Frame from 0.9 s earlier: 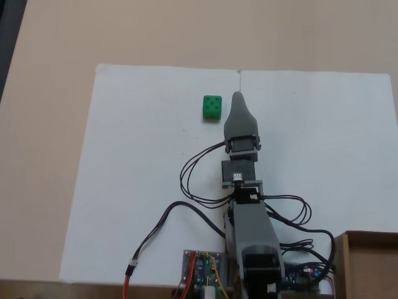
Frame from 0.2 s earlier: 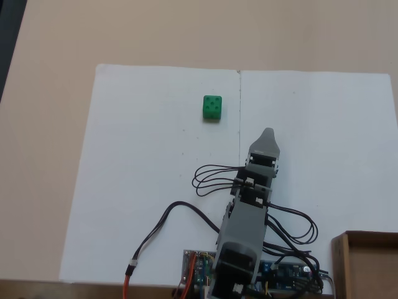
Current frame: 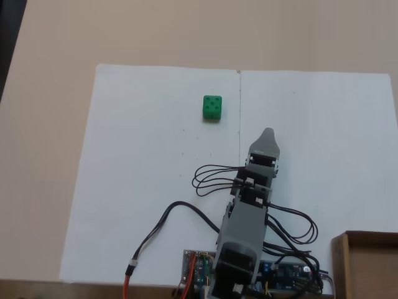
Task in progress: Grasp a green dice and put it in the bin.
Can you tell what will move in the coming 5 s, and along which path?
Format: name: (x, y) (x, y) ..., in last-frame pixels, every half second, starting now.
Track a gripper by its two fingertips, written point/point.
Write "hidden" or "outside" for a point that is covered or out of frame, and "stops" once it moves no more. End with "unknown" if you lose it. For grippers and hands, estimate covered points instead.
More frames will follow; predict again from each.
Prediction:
grey robot gripper: (269, 128)/(268, 133) (270, 111)/(269, 117) (248, 86)/(248, 98) (220, 91)/(224, 121) (213, 90)/(218, 125) (211, 88)/(217, 121) (211, 92)/(216, 119) (227, 104)/(229, 119) (300, 119)/(296, 130) (359, 169)/(349, 174) (390, 253)/(374, 249)

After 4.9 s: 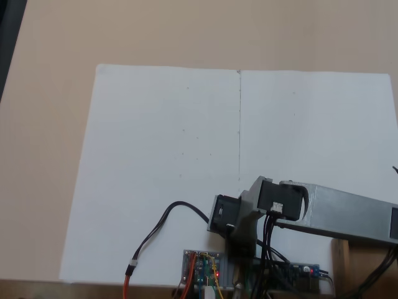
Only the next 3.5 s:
grey robot gripper: (388, 252)/(376, 249) (396, 255)/(368, 249) (389, 176)/(364, 182) (289, 99)/(282, 114) (248, 100)/(248, 112) (254, 115)/(253, 122) (275, 105)/(272, 114) (262, 93)/(253, 107)

